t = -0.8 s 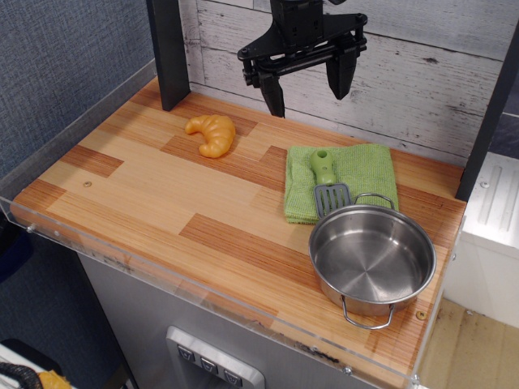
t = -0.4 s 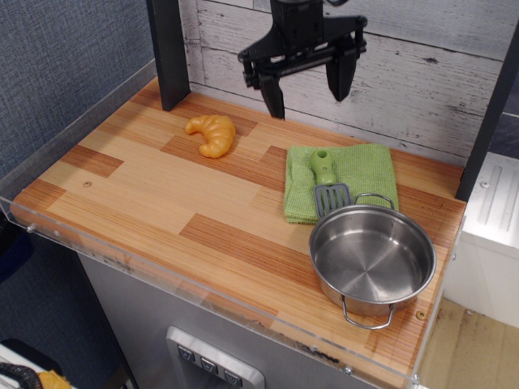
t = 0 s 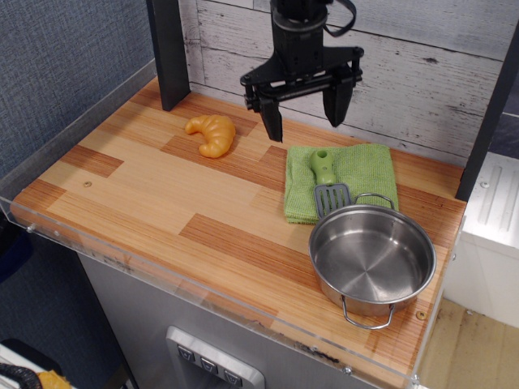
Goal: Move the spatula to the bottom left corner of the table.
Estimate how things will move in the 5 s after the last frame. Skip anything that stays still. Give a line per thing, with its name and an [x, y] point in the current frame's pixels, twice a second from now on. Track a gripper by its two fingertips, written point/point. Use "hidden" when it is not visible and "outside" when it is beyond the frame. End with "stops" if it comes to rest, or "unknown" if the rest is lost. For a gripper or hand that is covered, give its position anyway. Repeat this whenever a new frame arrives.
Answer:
green-handled gray spatula: [329, 186] [329, 186] [329, 186] [333, 184] [333, 186] [339, 156] [292, 134] [206, 132] [123, 149] [103, 172] [106, 187]
steel pot with two handles: [371, 260] [371, 260] [371, 260] [371, 260] [373, 263] [379, 265] stops
black robot gripper: [278, 142]/[336, 126] [285, 152]/[341, 138] [292, 161]/[346, 150] [311, 163]/[343, 156] [315, 163]/[342, 158] [318, 130]/[346, 122] [269, 108]/[297, 96] [180, 108]/[206, 93] [94, 130]/[118, 113] [75, 158]/[102, 139] [82, 179]/[116, 155]

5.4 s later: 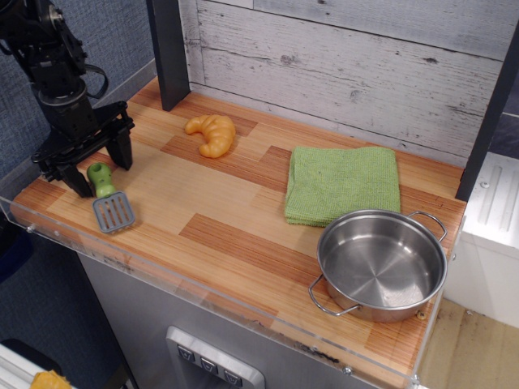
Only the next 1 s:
black robot gripper: [87, 196]/[126, 168] [87, 175]/[131, 145] [87, 162]/[133, 131]

